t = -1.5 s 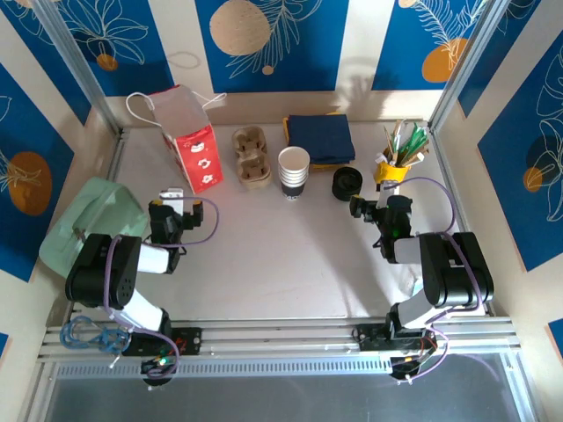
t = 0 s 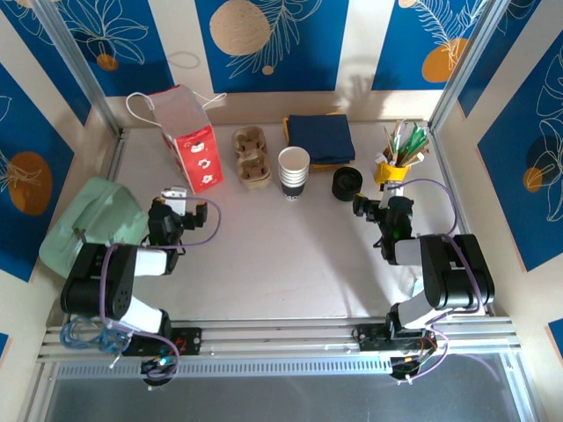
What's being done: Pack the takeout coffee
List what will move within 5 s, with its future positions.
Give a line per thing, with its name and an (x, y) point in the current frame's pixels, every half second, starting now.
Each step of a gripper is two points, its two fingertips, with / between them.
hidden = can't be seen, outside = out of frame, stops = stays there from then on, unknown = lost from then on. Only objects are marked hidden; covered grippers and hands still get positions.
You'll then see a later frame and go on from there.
robot's left gripper: (168, 198)/(199, 201) (149, 194)/(183, 191) (159, 198)/(189, 189) (179, 208)/(206, 200) (177, 208)/(205, 201) (182, 206)/(209, 200) (178, 209)/(205, 203) stops
robot's right gripper: (363, 196)/(392, 198) (380, 179)/(409, 189) (360, 191)/(384, 206) (324, 171)/(350, 181) (311, 154)/(331, 160) (303, 148)/(321, 152) (304, 157)/(315, 158) stops

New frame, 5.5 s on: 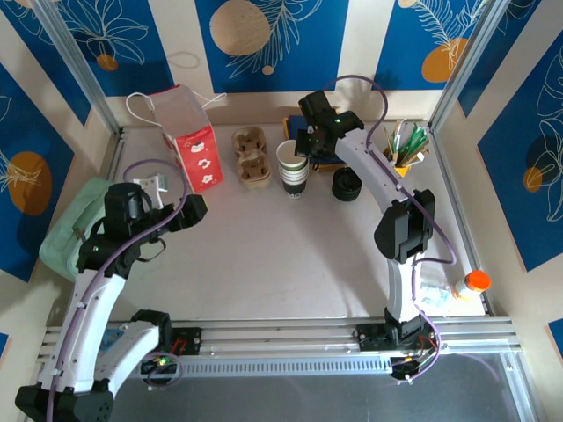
green paper cup: (292, 161) (288, 179) (285, 198) (287, 215) stops
robot's left gripper: (177, 210)/(204, 202) (176, 208)/(203, 200) (176, 208)/(203, 200) (174, 208)/(201, 200) (173, 209)/(200, 201) (173, 211)/(199, 203) (172, 212)/(199, 204) (175, 214)/(201, 205) (177, 212)/(203, 203) (190, 211)/(213, 204) (240, 198)/(265, 203)
robot's right gripper: (308, 151)/(309, 151) (311, 136)/(312, 136) (304, 178)/(305, 178) (303, 200)/(304, 200) (302, 208)/(302, 208) (298, 208)/(305, 208) (311, 200)/(327, 203) (344, 191)/(361, 198) (355, 188)/(370, 196) (356, 182)/(368, 188) (356, 182)/(364, 186)

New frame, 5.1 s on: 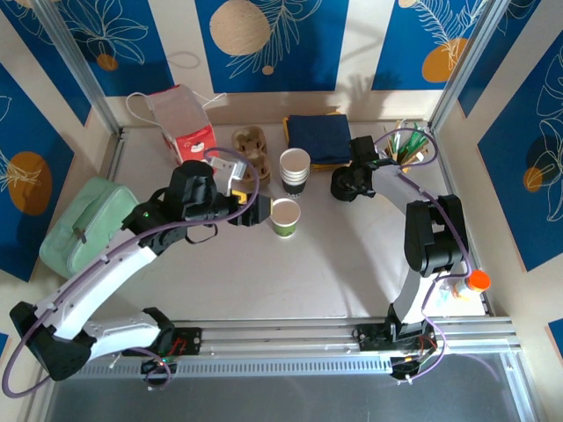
black cup lid: (346, 180) (344, 179) (344, 180) (343, 180) (343, 180) (343, 180) (342, 177) (340, 173) (331, 173) (309, 178) (289, 182)
robot's left gripper: (246, 197)/(271, 203) (249, 198)/(275, 205) (251, 199)/(276, 206) (250, 199)/(276, 206) (250, 199)/(276, 206) (250, 199)/(276, 206) (249, 199)/(276, 206) (248, 200)/(275, 207) (254, 197)/(283, 202) (258, 185)/(281, 183) (273, 185)/(287, 182)
robot's right gripper: (357, 182)/(363, 185) (356, 183)/(360, 185) (356, 181)/(361, 183) (355, 181)/(360, 184) (354, 183)/(360, 186) (353, 182)/(359, 185) (354, 183)/(358, 184) (353, 178)/(356, 180) (345, 176)/(349, 178) (321, 180)/(326, 181) (304, 181)/(308, 181)

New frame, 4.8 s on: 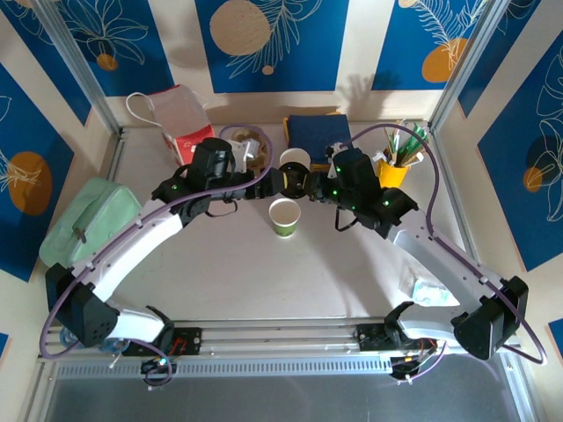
black cup lid: (294, 180) (282, 185) (271, 190) (259, 199) (249, 220) (243, 234) (242, 235) (243, 235) (249, 226) (274, 188) (283, 192)
robot's left gripper: (265, 183)/(285, 181) (279, 184)/(286, 182) (270, 182)/(274, 181) (250, 201)/(253, 198) (238, 230)/(241, 226) (236, 238)/(239, 234) (236, 241)/(239, 237) (235, 241)/(241, 231) (201, 221)/(219, 210) (189, 222)/(210, 216) (191, 218)/(212, 214)
robot's right gripper: (309, 180)/(313, 181) (301, 181)/(305, 181) (302, 178)/(315, 178) (286, 220)/(299, 203) (269, 254)/(274, 231) (259, 245)/(263, 229) (257, 246)/(259, 235) (258, 241)/(258, 238) (267, 234)/(267, 233) (293, 194)/(293, 193) (308, 190)/(308, 190)

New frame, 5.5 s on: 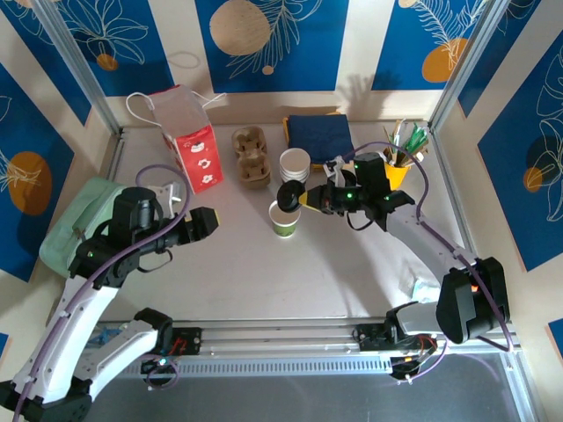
black cup lid: (291, 196) (291, 201) (290, 206) (289, 208) (288, 209) stops
robot's left gripper: (195, 223)/(216, 216) (196, 226)/(217, 219) (198, 229)/(218, 222) (201, 232)/(220, 225) (202, 232)/(220, 225) (203, 231)/(221, 225) (204, 231)/(222, 224) (204, 232)/(222, 225) (204, 232)/(222, 226) (204, 233)/(222, 226) (225, 222)/(243, 217)
robot's right gripper: (302, 201)/(303, 201) (302, 208)/(302, 208) (300, 212)/(301, 212) (299, 210)/(304, 213) (300, 213)/(305, 216) (297, 216)/(304, 219) (300, 214)/(310, 217) (296, 207)/(306, 210) (290, 210)/(301, 212) (289, 206)/(300, 208) (300, 203)/(315, 207)

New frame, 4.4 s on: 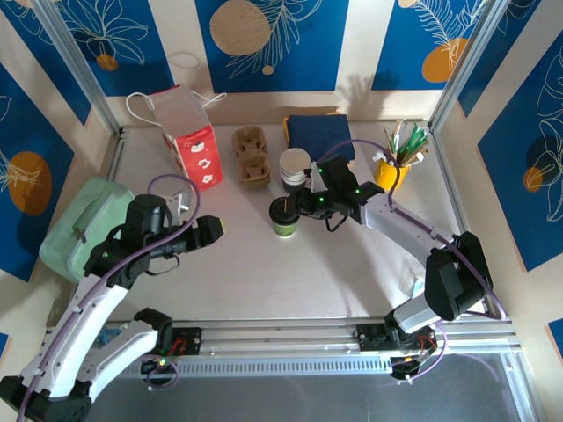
robot's left gripper: (204, 233)/(222, 226) (218, 225)/(236, 219) (249, 209)/(266, 207) (263, 206)/(278, 205) (267, 208)/(280, 207) stops
robot's right gripper: (288, 208)/(299, 210) (298, 202)/(312, 205) (300, 207)/(314, 210) (296, 208)/(309, 211) stops

